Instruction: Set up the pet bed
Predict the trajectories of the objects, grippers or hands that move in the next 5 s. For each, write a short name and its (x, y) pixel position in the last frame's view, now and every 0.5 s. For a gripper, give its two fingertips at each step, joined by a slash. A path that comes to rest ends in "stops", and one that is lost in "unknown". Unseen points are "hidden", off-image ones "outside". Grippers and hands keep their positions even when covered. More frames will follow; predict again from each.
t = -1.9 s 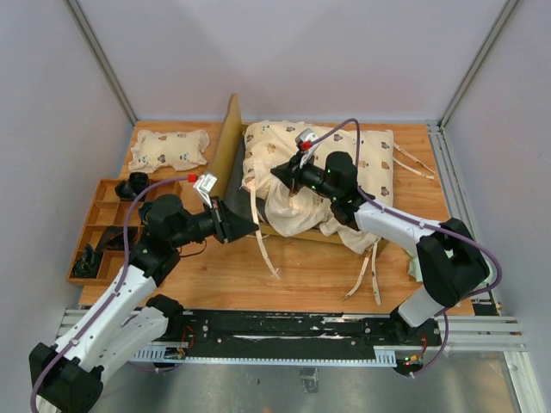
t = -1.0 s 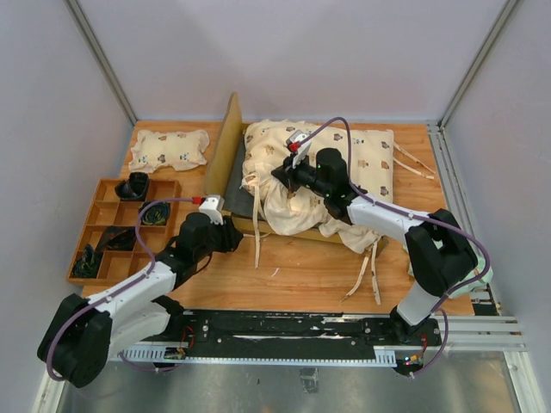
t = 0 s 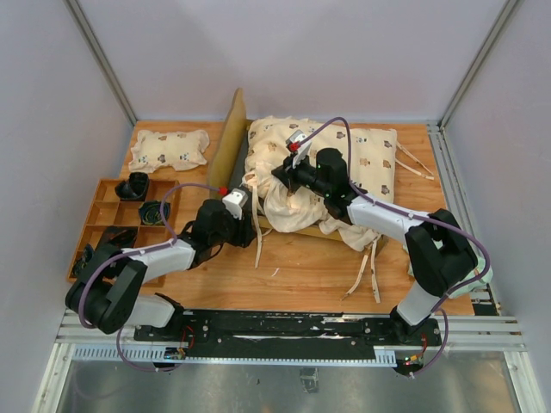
robot's left gripper: (246, 229)/(257, 234) (247, 235)/(260, 239) (254, 240)/(254, 240) (249, 241)/(249, 241) (245, 238)/(245, 238) (245, 241)/(245, 241) (241, 247)/(241, 247) (238, 250)/(238, 250) (242, 252)/(242, 252) (245, 251)/(245, 251) (244, 243)/(244, 243)
robot's right gripper: (273, 171)/(273, 171) (273, 169)/(274, 169) (275, 167)/(275, 167) (274, 173)/(283, 167) (273, 207)/(284, 199) (251, 262)/(260, 249) (258, 247)/(258, 247) (265, 242)/(265, 241) (216, 225)/(217, 223) (235, 224)/(248, 206) (264, 251)/(275, 240)

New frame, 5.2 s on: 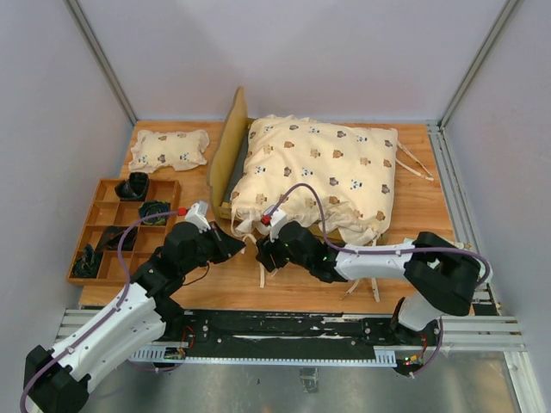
robot's left gripper: (244, 243)/(244, 243) (241, 245)/(241, 245) (246, 249)/(246, 249) (240, 231)/(240, 231) (239, 222)/(239, 222) (226, 216)/(226, 216) stops
robot's right gripper: (256, 257)/(268, 246) (247, 220)/(247, 220) (218, 219)/(223, 214) (252, 221)/(264, 205) (254, 251)/(257, 232) (242, 265)/(234, 255) (224, 268)/(213, 262) (222, 273)/(216, 269) (228, 272)/(219, 267) (230, 260)/(217, 254) (217, 264)/(216, 263)

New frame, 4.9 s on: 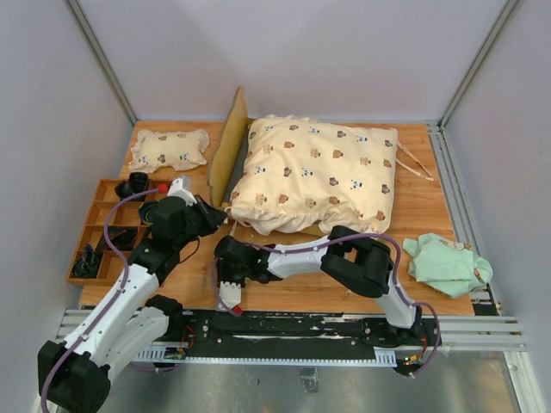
robot's left gripper: (226, 213)/(226, 213) (222, 215)/(222, 215) (221, 240)/(221, 240) (219, 256)/(221, 254) (217, 235)/(226, 231) (227, 243)/(237, 240) (235, 245)/(235, 245) stops
robot's right gripper: (217, 263)/(216, 262) (223, 267)/(223, 267) (246, 246)/(246, 245) (260, 240)/(260, 240) (256, 240)/(256, 240) (258, 234)/(258, 234) (252, 238)/(255, 236) (245, 243)/(250, 230) (242, 243)/(248, 228) stops

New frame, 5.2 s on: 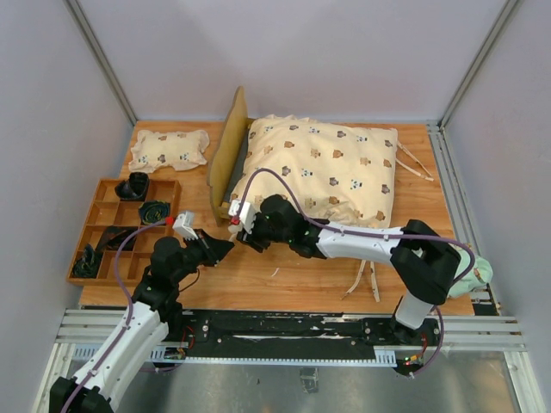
robot's left gripper: (233, 243)/(233, 243) (226, 241)/(235, 240) (224, 232)/(236, 229) (234, 222)/(234, 222) (234, 217)/(234, 217) (232, 209)/(232, 209) (232, 205)/(232, 205) (232, 197)/(232, 197) (233, 197)/(233, 197) (231, 197)/(231, 197) (215, 209)/(223, 204)
robot's right gripper: (240, 242)/(244, 230) (244, 234)/(244, 234) (250, 237)/(250, 237) (253, 238)/(253, 238) (260, 230)/(260, 229) (262, 231)/(262, 231) (255, 232)/(255, 232) (262, 245)/(262, 245) (258, 238)/(258, 237) (251, 231)/(252, 231) (244, 226)/(244, 226)

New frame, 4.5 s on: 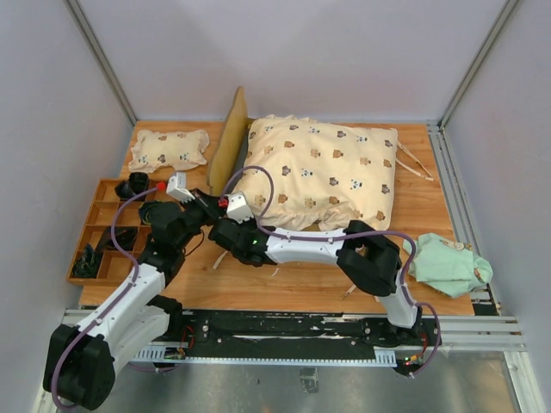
robot's left gripper: (231, 198)/(231, 197) (212, 210)/(220, 204) (200, 220)/(206, 206) (201, 225)/(206, 209) (197, 227)/(203, 210) (206, 227)/(211, 211) (208, 226)/(211, 214) (211, 220)/(211, 220) (210, 219)/(210, 219) (203, 215)/(203, 215) (204, 215)/(204, 215)
robot's right gripper: (252, 231)/(252, 231) (242, 226)/(242, 225) (232, 228)/(232, 228) (232, 228)/(232, 227) (230, 227)/(230, 227) (229, 227)/(229, 227) (229, 227)/(229, 227) (228, 237)/(235, 223) (238, 263)/(233, 245) (234, 260)/(227, 251) (220, 250)/(220, 249)

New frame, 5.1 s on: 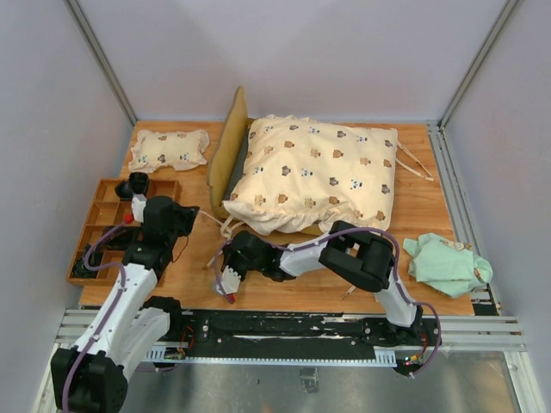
robot's left gripper: (196, 207)/(196, 207) (174, 167)/(174, 167) (163, 151)/(163, 151) (159, 153)/(159, 153) (155, 165)/(155, 165) (186, 215)/(191, 210) (207, 218)/(218, 215) (234, 228)/(246, 227) (236, 223)/(240, 222) (231, 214)/(231, 214) (223, 210)/(223, 210)
robot's right gripper: (222, 250)/(222, 250) (236, 240)/(236, 240) (245, 229)/(245, 228) (245, 240)/(245, 240) (247, 241)/(249, 240) (255, 239)/(267, 224) (272, 230)/(286, 219) (338, 227)/(356, 230) (325, 233)/(339, 237) (329, 228)/(331, 228) (347, 220)/(347, 220)

